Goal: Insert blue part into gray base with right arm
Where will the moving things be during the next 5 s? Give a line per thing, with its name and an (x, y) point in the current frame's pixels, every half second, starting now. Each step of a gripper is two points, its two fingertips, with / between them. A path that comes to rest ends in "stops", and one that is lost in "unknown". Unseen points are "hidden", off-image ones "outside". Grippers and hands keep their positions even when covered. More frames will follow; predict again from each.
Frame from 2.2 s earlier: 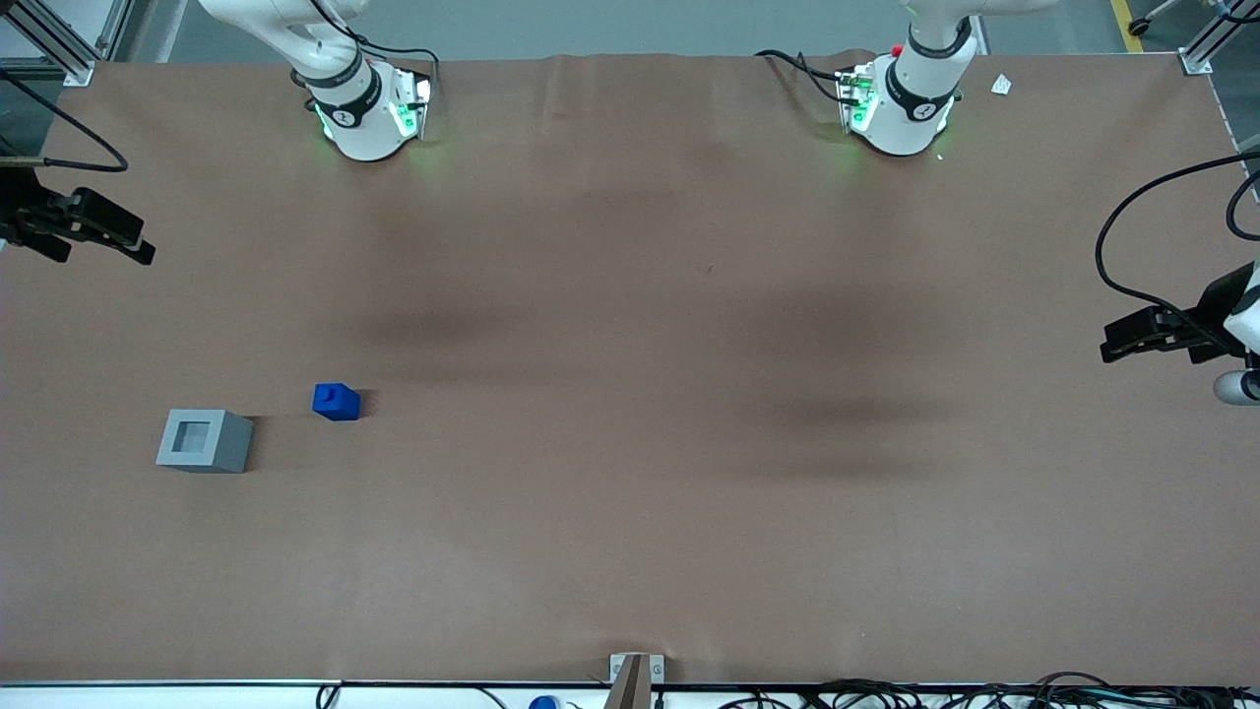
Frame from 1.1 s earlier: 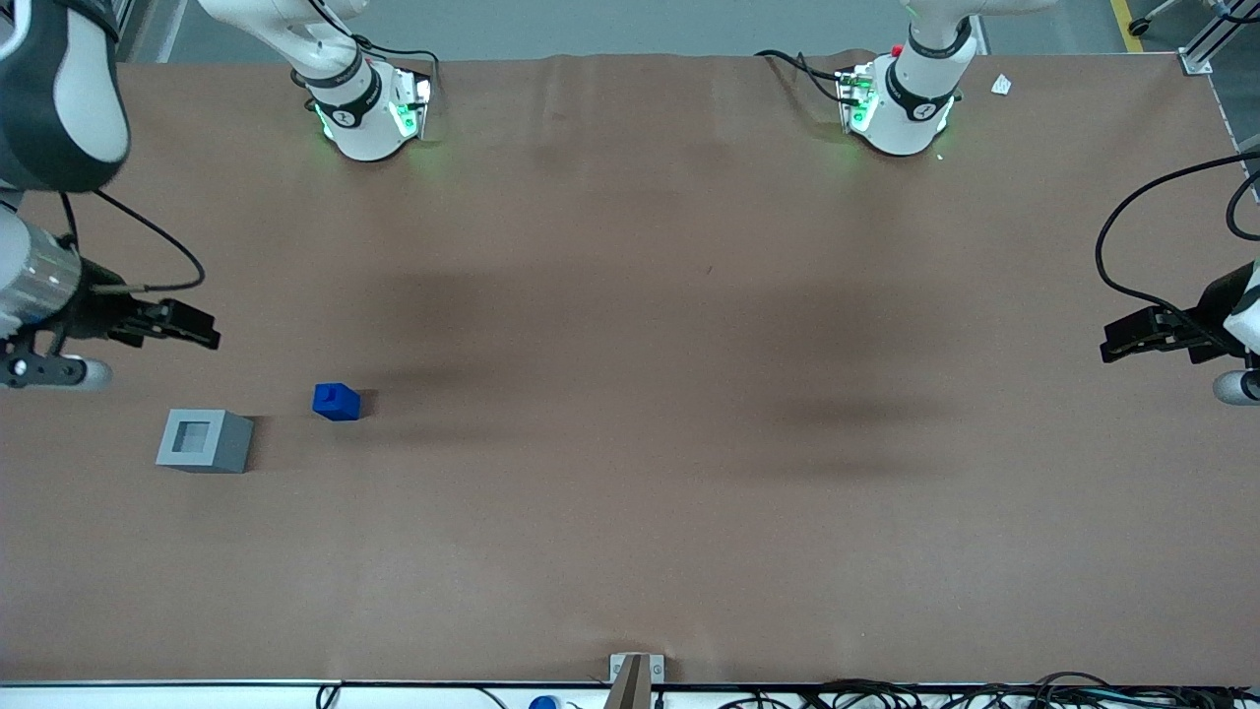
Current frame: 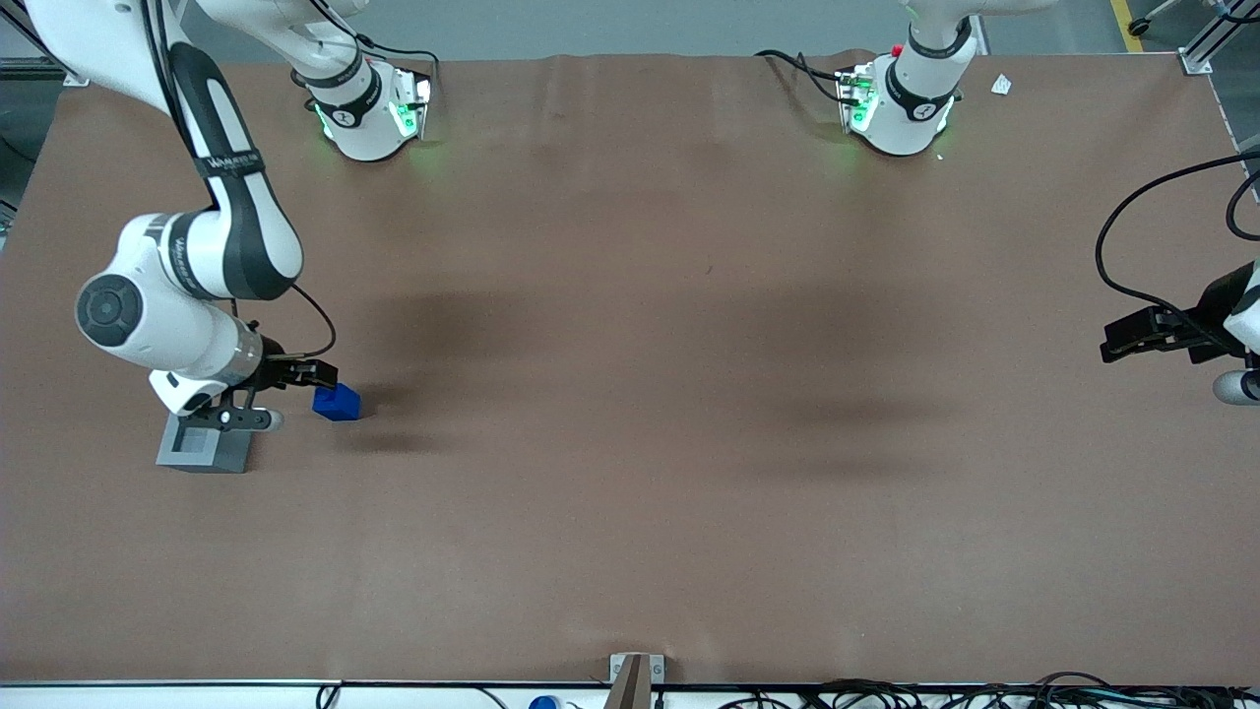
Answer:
blue part: (337, 402) (337, 402) (335, 403) (291, 404) (199, 405) (149, 402) (133, 403) (127, 405) (120, 404) (114, 407) (122, 421)
gripper: (285, 383)/(332, 383) (304, 399)/(347, 400) (324, 398)/(351, 398) (281, 399)/(309, 401) (184, 399)/(212, 405) (129, 394)/(159, 400) (116, 397)/(146, 403) (108, 399)/(138, 405) (102, 397)/(132, 403) (96, 397)/(125, 401) (104, 416)/(134, 419)

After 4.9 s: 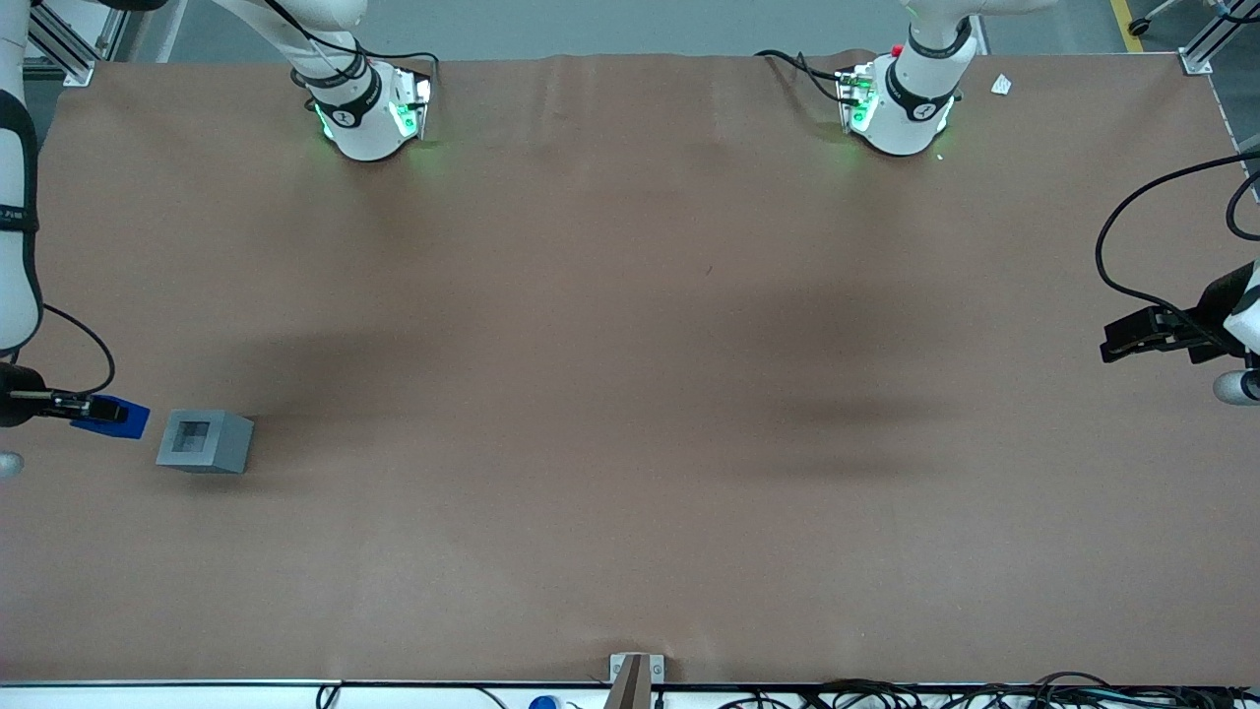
blue part: (112, 418) (146, 429) (150, 430) (156, 432) (170, 433) stops
gripper: (94, 411)/(125, 414) (126, 425)/(157, 426) (124, 429)/(157, 429) (136, 428)/(167, 429) (153, 428)/(182, 429) stops

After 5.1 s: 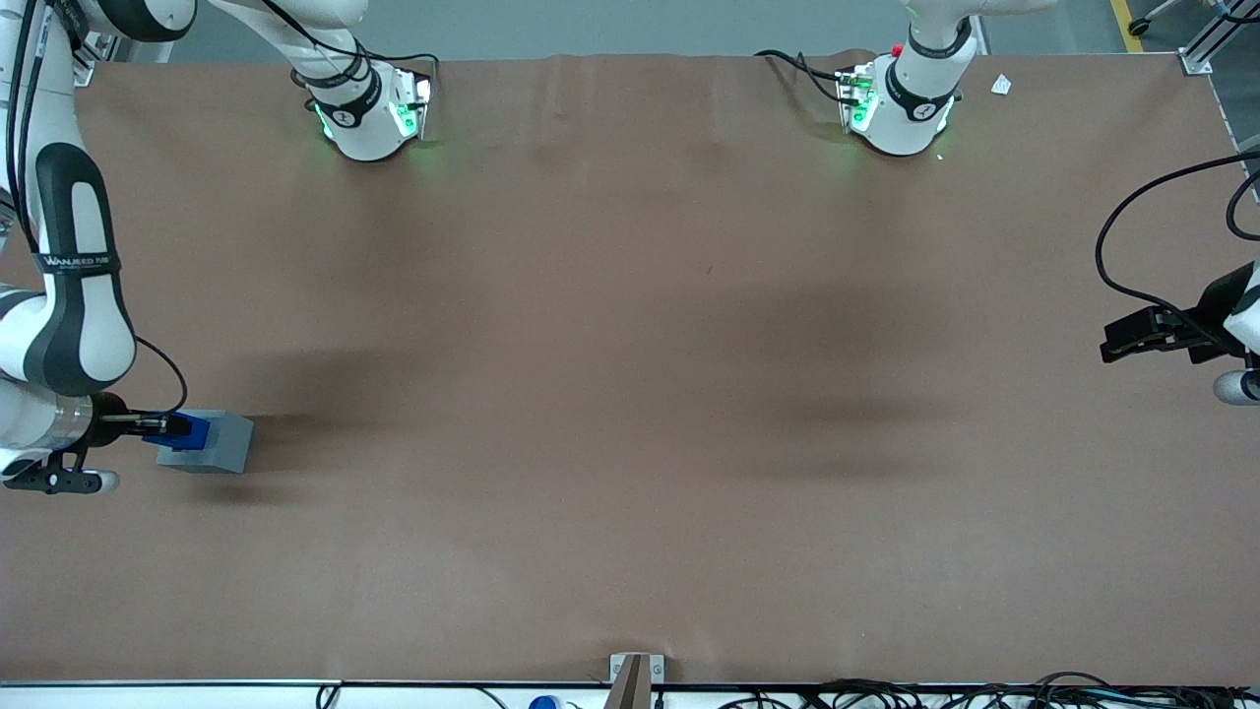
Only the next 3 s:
gripper: (159, 426)/(188, 428) (161, 429)/(190, 430) (150, 432)/(195, 434) (66, 356)/(128, 358) (25, 234)/(99, 239) (44, 212)/(120, 216) (57, 240)/(133, 242)

